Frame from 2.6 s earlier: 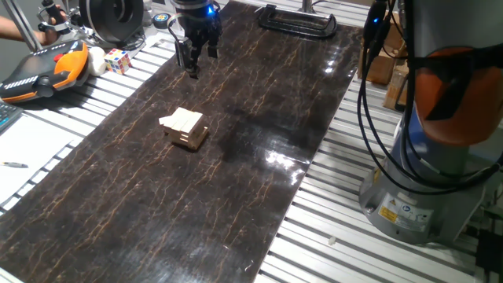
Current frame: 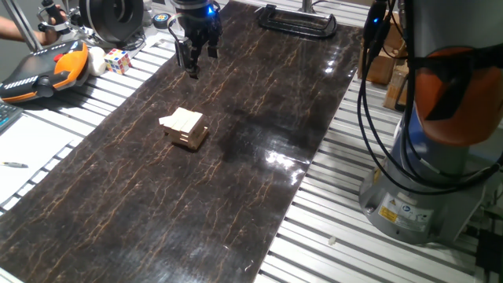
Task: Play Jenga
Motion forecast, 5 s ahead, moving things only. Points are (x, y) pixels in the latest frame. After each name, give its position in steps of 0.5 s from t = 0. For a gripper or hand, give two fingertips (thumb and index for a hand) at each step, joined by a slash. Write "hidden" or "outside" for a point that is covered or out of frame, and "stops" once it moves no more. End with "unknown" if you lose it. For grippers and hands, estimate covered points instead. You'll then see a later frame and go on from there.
human hand: (53, 19)/(63, 13) (53, 19)/(63, 13) (53, 19)/(63, 13) (53, 19)/(63, 13) (53, 19)/(63, 13) (53, 18)/(63, 13) (47, 13)/(56, 9) (34, 3)/(41, 2) outside outside outside
gripper: (195, 77)/(214, 57) (196, 77)/(213, 58) (203, 76)/(209, 64) (207, 71)/(207, 70) (207, 70)/(207, 70) (207, 70)/(207, 70) (207, 71)/(207, 71) (206, 71)/(206, 71) (206, 71)/(206, 71) (189, 81)/(189, 81) (184, 86)/(184, 86)

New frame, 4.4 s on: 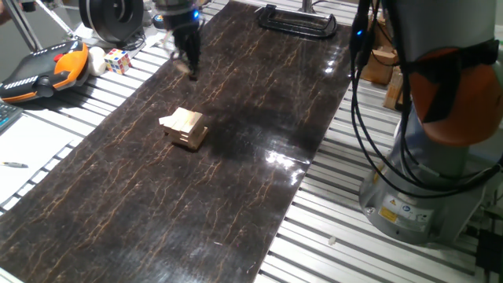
gripper: (193, 79)/(193, 79) (184, 86)/(184, 86) (184, 86)/(184, 86) (184, 86)/(184, 86) (171, 90)/(176, 83) (161, 99)/(170, 87) (164, 93)/(168, 84) (166, 88)/(167, 88) (160, 94)/(161, 91) (152, 108)/(157, 96) (151, 116)/(156, 101)

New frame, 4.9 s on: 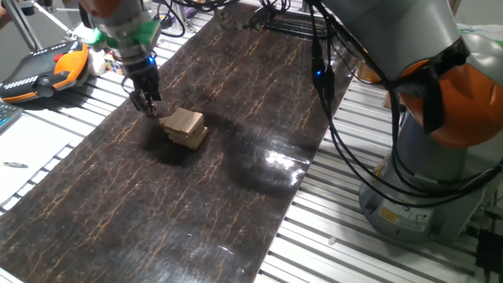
gripper: (151, 114)/(156, 100) (151, 120)/(156, 106) (151, 125)/(157, 110) (154, 127)/(158, 112) (157, 130)/(160, 115) (160, 130)/(163, 116) (161, 128)/(164, 117) (162, 127)/(163, 119) (161, 126)/(163, 118) stops

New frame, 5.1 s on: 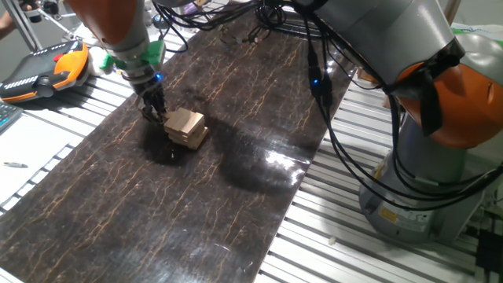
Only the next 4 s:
wooden Jenga block: (174, 116) (174, 113) (180, 103) (185, 95) (189, 94) (185, 102) stops
gripper: (160, 122)/(162, 115) (160, 118)/(162, 111) (163, 106)/(165, 99) (172, 99)/(174, 93) (175, 98)/(177, 91) (173, 96)/(176, 87) (168, 87)/(170, 81) (172, 76)/(172, 76) (178, 72)/(178, 72)

